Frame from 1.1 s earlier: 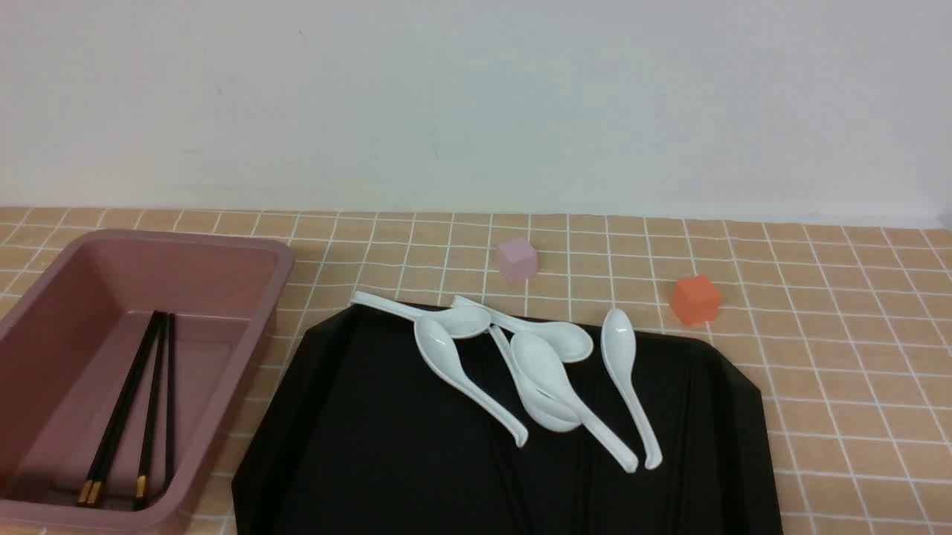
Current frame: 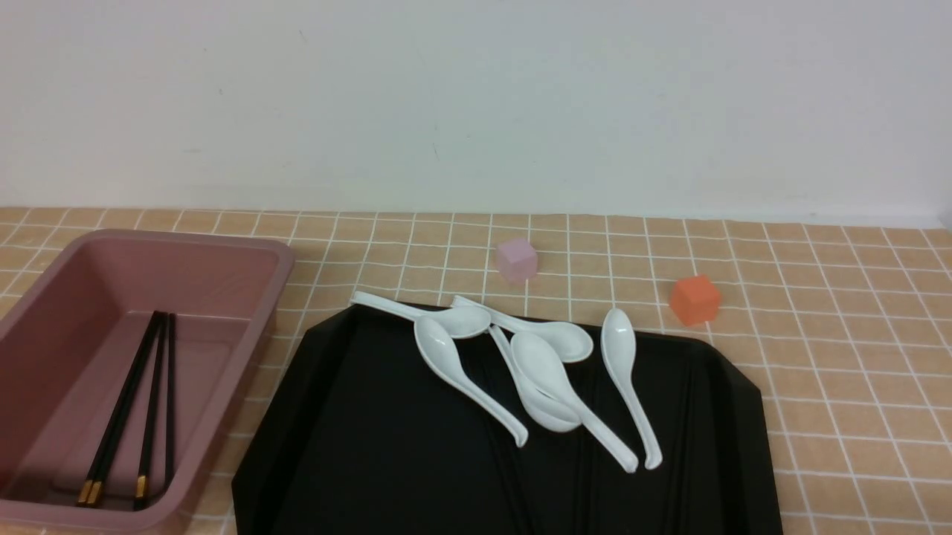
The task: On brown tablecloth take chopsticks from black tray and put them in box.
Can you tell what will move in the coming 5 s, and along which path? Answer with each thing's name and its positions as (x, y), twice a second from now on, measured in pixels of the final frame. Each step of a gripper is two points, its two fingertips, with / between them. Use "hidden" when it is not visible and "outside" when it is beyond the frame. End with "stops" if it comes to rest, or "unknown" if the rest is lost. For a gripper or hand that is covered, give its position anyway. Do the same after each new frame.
black chopsticks with gold bands: (504, 447) (504, 447) (504, 447) (504, 447) (504, 447) (504, 447) (504, 447) (504, 447) (504, 447) (496, 451) (405, 392)
white soup spoon: (461, 374) (461, 374) (461, 374) (461, 374) (461, 374) (461, 374) (461, 374) (461, 374) (461, 374) (451, 379) (425, 391)
robot's left gripper: outside outside outside (84, 531)/(75, 522) (175, 400)/(175, 400) (429, 514)/(429, 514) (506, 526)/(543, 523) (491, 502)/(537, 491) (507, 500)/(525, 495) (482, 498)/(495, 496) (429, 382)/(445, 381)

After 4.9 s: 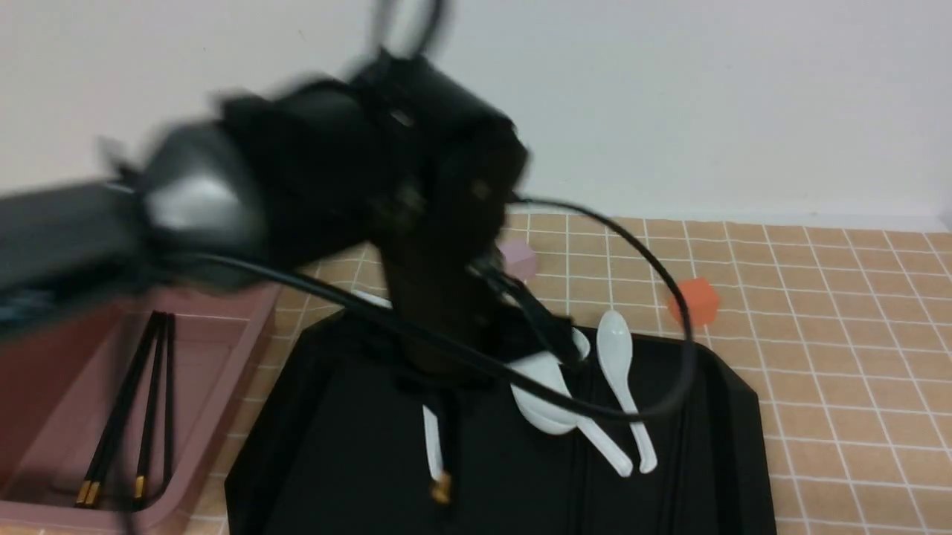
black chopsticks with gold bands: (448, 406) (128, 300) (100, 355) (110, 410) stops
robot's left gripper: (453, 403)/(468, 402) (130, 273)/(147, 272) (80, 336)/(107, 334) (72, 302)/(86, 301) outside outside outside outside stops

